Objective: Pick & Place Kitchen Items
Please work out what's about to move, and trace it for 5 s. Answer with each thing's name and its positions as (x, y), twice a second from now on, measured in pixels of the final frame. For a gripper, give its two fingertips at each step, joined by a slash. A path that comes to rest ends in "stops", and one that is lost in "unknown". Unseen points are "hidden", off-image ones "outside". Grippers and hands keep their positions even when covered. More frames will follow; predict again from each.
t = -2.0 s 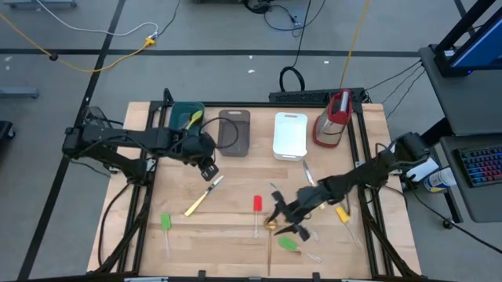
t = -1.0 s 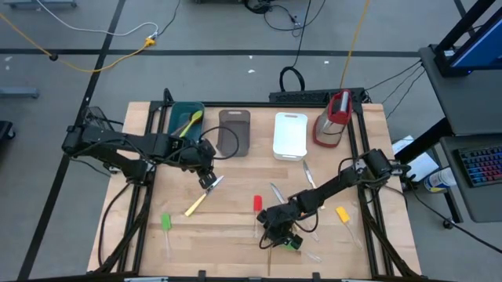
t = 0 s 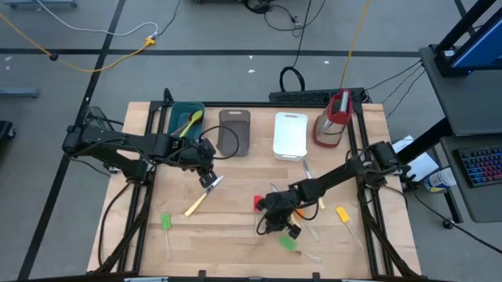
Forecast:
gold spoon: (271, 222) (267, 192) (261, 181) (255, 178) (251, 177) (248, 176) stops
robot's left gripper: (211, 162)/(213, 165) (213, 158)/(214, 162) (226, 167)/(227, 171) (233, 176)/(234, 180) (234, 174)/(234, 178) (234, 172)/(234, 180) (234, 172)/(234, 176) stops
robot's right gripper: (266, 232)/(265, 231) (257, 193)/(257, 193) (257, 182)/(257, 181) (254, 179)/(254, 178) (248, 176)/(248, 176) (246, 176)/(246, 175) stops

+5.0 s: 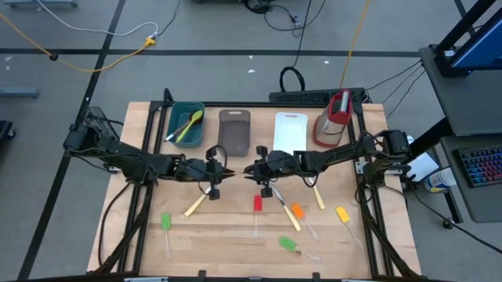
gold spoon: (246, 174) (227, 161) (203, 144) (188, 136) (184, 134) (187, 132) stops
robot's left gripper: (235, 173)/(235, 174) (227, 171)/(227, 172) (201, 144)/(201, 144) (183, 135)/(184, 135) (183, 135)/(184, 135) (188, 134)/(191, 135) (187, 133)/(193, 136) (199, 135)/(204, 139) (208, 154)/(211, 158) (209, 170)/(212, 175) (206, 186)/(209, 190)

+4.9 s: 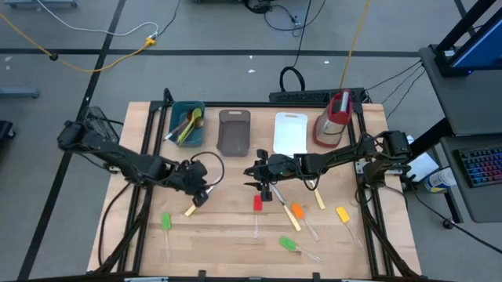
cream-handled knife: (204, 196) (204, 196) (204, 196) (204, 196) (205, 194) (218, 185) (229, 161) (231, 141) (226, 135) stops
robot's left gripper: (207, 183)/(210, 188) (201, 195)/(204, 199) (199, 196)/(203, 200) (200, 195)/(204, 199) (202, 195)/(203, 196) (220, 188)/(221, 189) (233, 163)/(234, 164) (230, 139)/(231, 140) (224, 140)/(225, 141) (226, 135)/(227, 136) (227, 137)/(228, 138)

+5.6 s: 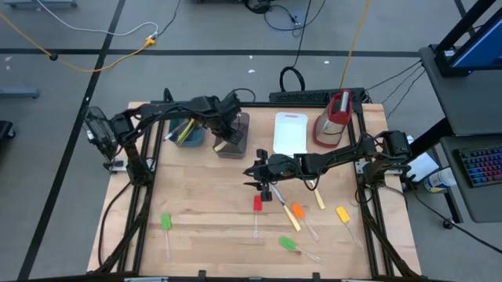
cream-handled knife: (285, 207) (285, 207) (285, 207) (285, 207) (285, 207) (284, 208) (280, 206) (269, 191) (258, 181) (247, 174) (240, 171)
robot's left gripper: (227, 138)/(231, 141) (227, 130)/(230, 133) (223, 127)/(227, 132) (225, 133)/(228, 139) (225, 133)/(229, 138) (225, 133)/(229, 138) (225, 135)/(229, 140) (227, 142)/(230, 148) (213, 148)/(217, 154) (209, 161)/(212, 167) (221, 169)/(223, 175)
robot's right gripper: (244, 182)/(244, 174) (251, 187)/(252, 179) (262, 195)/(264, 187) (284, 208)/(287, 201) (286, 217)/(290, 210) (287, 212)/(288, 210) (283, 210)/(283, 209) (278, 197)/(279, 195) (263, 187)/(264, 185) (254, 176)/(254, 174) (245, 169)/(245, 167)

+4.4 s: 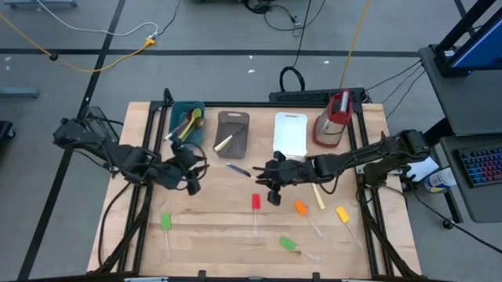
cream-handled knife: (249, 175) (242, 171) (234, 168) (231, 163) (229, 157) (229, 154) (229, 152) (229, 153) (231, 154) (233, 150) (232, 139)
robot's left gripper: (207, 158)/(210, 164) (220, 170)/(222, 176) (224, 165)/(227, 171) (233, 170)/(235, 179) (235, 160)/(236, 171) (236, 155)/(237, 166) (243, 158)/(244, 169) (243, 161)/(244, 171) (243, 168)/(243, 172) (234, 174)/(235, 176) (219, 162)/(221, 164)
robot's right gripper: (256, 179)/(256, 177) (246, 170)/(246, 167) (240, 171)/(240, 168) (234, 164)/(234, 162) (232, 162)/(232, 159) (232, 158)/(232, 156) (232, 156)/(233, 154) (232, 157)/(233, 154) (232, 164)/(233, 159) (241, 173)/(243, 169) (243, 180)/(244, 175)

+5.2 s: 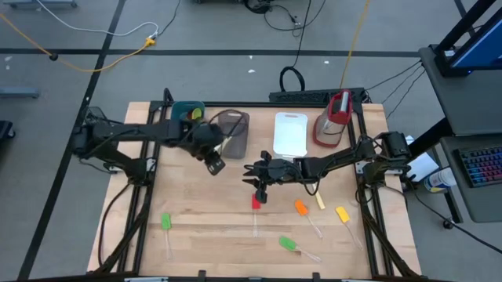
cream-handled knife: (231, 134) (227, 136) (222, 137) (219, 144) (222, 141) (224, 140) (225, 139) (227, 138) (227, 136) stops
robot's left gripper: (216, 158)/(218, 160) (208, 159)/(210, 161) (202, 155)/(205, 158) (199, 156)/(202, 159) (212, 160)/(216, 161) (222, 159)/(226, 159) (225, 159)/(229, 158) (223, 155)/(227, 155) stops

